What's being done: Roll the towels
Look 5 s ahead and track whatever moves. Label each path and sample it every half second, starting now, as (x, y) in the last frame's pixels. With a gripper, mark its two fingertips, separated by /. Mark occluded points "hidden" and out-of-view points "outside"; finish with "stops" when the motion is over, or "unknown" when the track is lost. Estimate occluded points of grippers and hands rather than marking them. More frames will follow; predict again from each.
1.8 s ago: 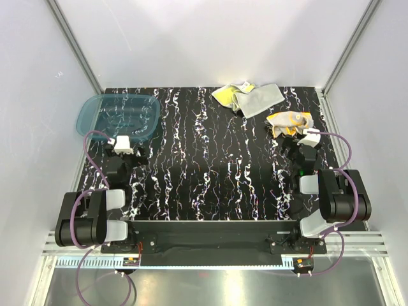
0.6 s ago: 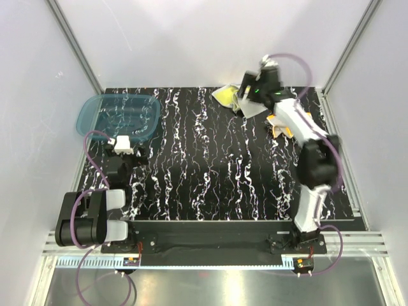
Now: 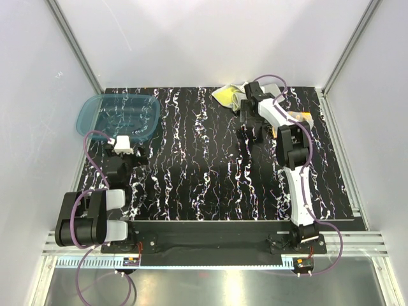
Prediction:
grey and yellow towel: (249, 98) (249, 98) (249, 98) (241, 121) (233, 144) (227, 163) (228, 164) (228, 164) (230, 164) (229, 164) (214, 168)
robot's left gripper: (123, 147)/(144, 147) (123, 147)/(144, 147) (123, 147)/(144, 147) (123, 147)/(144, 147) (123, 147)/(144, 147) (120, 128)/(140, 120) (167, 152)/(183, 147) (181, 156)/(197, 151) (188, 151)/(197, 149) (194, 150)/(194, 150) (168, 132)/(168, 132)
robot's right gripper: (246, 123)/(262, 124) (237, 114)/(251, 112) (249, 115)/(249, 115) (248, 142)/(248, 142) (227, 212)/(227, 212) (248, 214)/(248, 214) (251, 216)/(251, 216) (252, 217)/(252, 217) (251, 217)/(251, 217) (252, 218)/(252, 218) (253, 197)/(253, 197)

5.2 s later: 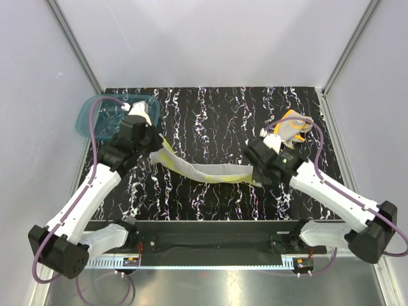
grey and yellow towel: (203, 171) (209, 151) (203, 172) (201, 188) (202, 184) (203, 182) stops
robot's left gripper: (162, 139)/(162, 139) (156, 121)/(156, 121) (150, 182)/(150, 182) (151, 189)/(151, 189) (151, 174)/(151, 174) (152, 167)/(152, 167) (151, 167)/(151, 167) (140, 165)/(156, 159) (138, 182)/(153, 172) (147, 191)/(159, 180) (153, 177)/(153, 177)
robot's right gripper: (259, 177)/(259, 177) (261, 138)/(261, 138) (257, 185)/(257, 185) (252, 211)/(252, 211) (248, 187)/(248, 187) (251, 182)/(251, 182) (248, 179)/(257, 178) (248, 168)/(270, 167) (241, 177)/(262, 178) (242, 176)/(262, 179) (250, 179)/(250, 179)

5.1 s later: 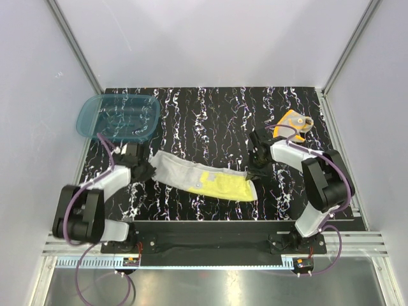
grey and yellow towel: (202, 179) (213, 177) (206, 169) (192, 166) (192, 166) (192, 166) (192, 166) (190, 166) (190, 166) (191, 164) (192, 159)
robot's left gripper: (154, 174)/(154, 174) (180, 145)/(180, 145) (189, 128)/(189, 128) (177, 123)/(179, 122) (162, 121)/(180, 116) (170, 186)/(182, 183) (178, 192)/(185, 191) (182, 197)/(188, 195) (182, 197)/(188, 196) (179, 195)/(186, 194) (178, 195)/(185, 194)
robot's right gripper: (249, 180)/(249, 180) (252, 196)/(252, 196) (226, 203)/(226, 203) (199, 216)/(218, 221) (209, 203)/(231, 204) (208, 199)/(223, 201) (199, 204)/(210, 207) (195, 208)/(201, 212) (199, 212)/(200, 212) (198, 204)/(198, 204) (200, 193)/(200, 193)

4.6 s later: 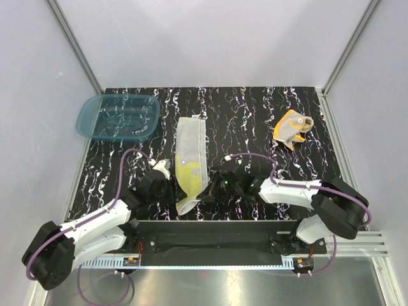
grey and yellow towel: (191, 164) (192, 158) (193, 153) (195, 151) (196, 149) (196, 149) (197, 148) (196, 147) (196, 146) (197, 147) (200, 154)
robot's left gripper: (180, 196)/(186, 195) (177, 185)/(185, 184) (181, 183)/(188, 183) (196, 186)/(203, 189) (200, 190)/(207, 192) (199, 183)/(207, 185) (197, 183)/(205, 183) (199, 181)/(206, 181) (200, 182)/(206, 182) (201, 183)/(207, 184) (206, 190)/(216, 196)
robot's right gripper: (199, 198)/(199, 198) (200, 190)/(200, 190) (207, 181)/(207, 181) (214, 179)/(214, 179) (216, 178)/(217, 179) (208, 166)/(219, 181) (207, 159)/(220, 173) (206, 178)/(220, 188) (210, 179)/(220, 188) (209, 180)/(211, 182) (220, 185)/(220, 185)

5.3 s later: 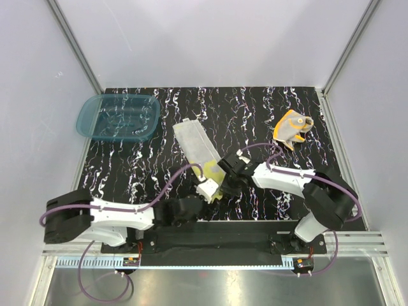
robot's left gripper: (207, 193)/(219, 204) (213, 194)/(223, 206) (222, 200)/(223, 202) (221, 195)/(222, 196) (220, 193)/(220, 193) (218, 188)/(219, 188) (220, 189)/(220, 189) (219, 188)/(220, 188) (220, 188)/(220, 188) (215, 188)/(218, 187) (214, 186)/(222, 193)
robot's right gripper: (222, 194)/(222, 194) (222, 195)/(223, 196) (225, 199)/(226, 199) (224, 191)/(238, 199) (228, 182)/(240, 188) (222, 187)/(233, 192) (218, 187)/(230, 193) (217, 183)/(227, 189) (224, 183)/(230, 188) (225, 185)/(225, 185) (225, 188)/(225, 188)

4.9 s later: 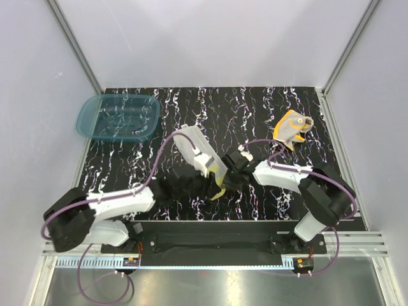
grey and yellow towel: (202, 161) (201, 164) (201, 167) (202, 168) (203, 169) (203, 170) (203, 171) (203, 171) (203, 173) (200, 173) (199, 174)
robot's left gripper: (213, 183)/(220, 189) (216, 197)/(223, 206) (223, 197)/(228, 203) (227, 198)/(228, 200) (226, 195)/(227, 195) (224, 195)/(225, 195) (225, 196)/(225, 196) (226, 194)/(227, 194) (217, 182)/(227, 186) (218, 193)/(230, 207) (217, 195)/(228, 208)
robot's right gripper: (224, 188)/(224, 188) (228, 192)/(228, 192) (229, 192)/(229, 192) (230, 192)/(239, 195) (234, 179)/(248, 185) (230, 183)/(243, 190) (227, 185)/(238, 191) (227, 190)/(231, 192) (230, 191)/(231, 192) (227, 193)/(228, 194) (227, 196)/(228, 196)

